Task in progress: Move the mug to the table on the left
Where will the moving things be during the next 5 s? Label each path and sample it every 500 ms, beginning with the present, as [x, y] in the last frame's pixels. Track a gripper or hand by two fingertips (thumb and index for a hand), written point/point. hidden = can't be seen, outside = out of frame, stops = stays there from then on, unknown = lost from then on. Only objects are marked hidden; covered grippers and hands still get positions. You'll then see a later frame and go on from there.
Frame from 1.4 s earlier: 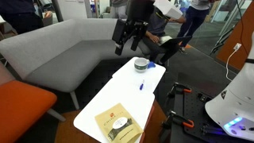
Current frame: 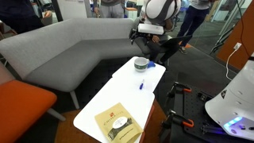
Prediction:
green and white mug: [141, 65] [141, 65] [141, 65] [141, 65] [141, 65] [142, 65] [136, 66] [126, 68] [121, 74] [126, 86] [131, 94]
black robot gripper: [132, 44]/[146, 44] [132, 51]/[145, 51] [132, 57]/[143, 58] [131, 63]/[142, 63] [132, 64]/[140, 65] [134, 65]/[137, 65] [127, 66]/[129, 66] [117, 66]/[119, 66] [111, 73]/[113, 73] [116, 87]/[117, 86] [121, 95]/[123, 93]
human hand on the left: outside outside outside [35, 26]/[31, 29] [34, 29]/[31, 32] [37, 28]/[34, 31] [39, 27]/[37, 30] [41, 26]/[39, 29] [41, 26]/[39, 29] [40, 26]/[38, 30] [40, 27]/[37, 30]
human hand on the right: [166, 21]/[164, 19] [165, 18]/[164, 16] [163, 15]/[163, 12] [162, 14]/[163, 11] [164, 15]/[164, 12] [166, 14]/[166, 11] [167, 11]/[167, 8] [166, 9]/[167, 5] [165, 8]/[167, 4] [167, 11]/[167, 8] [170, 14]/[169, 11]

